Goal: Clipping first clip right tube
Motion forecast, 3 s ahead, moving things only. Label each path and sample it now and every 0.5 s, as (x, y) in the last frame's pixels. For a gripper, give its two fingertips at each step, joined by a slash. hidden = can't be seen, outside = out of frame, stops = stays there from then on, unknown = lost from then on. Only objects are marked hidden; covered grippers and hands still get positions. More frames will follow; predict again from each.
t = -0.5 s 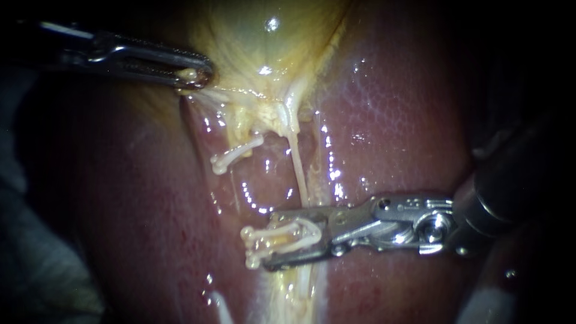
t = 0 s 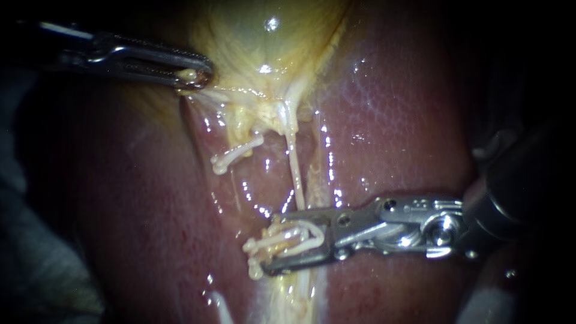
white surgical clip: (300, 240) (322, 229) (336, 221) (318, 226) (303, 229) (302, 241) (296, 242)
right gripper: (276, 219)/(266, 270) (297, 209)/(290, 256) (309, 203)/(305, 246) (290, 209)/(285, 251) (275, 214)/(272, 254) (268, 229)/(272, 268) (260, 239)/(265, 258)

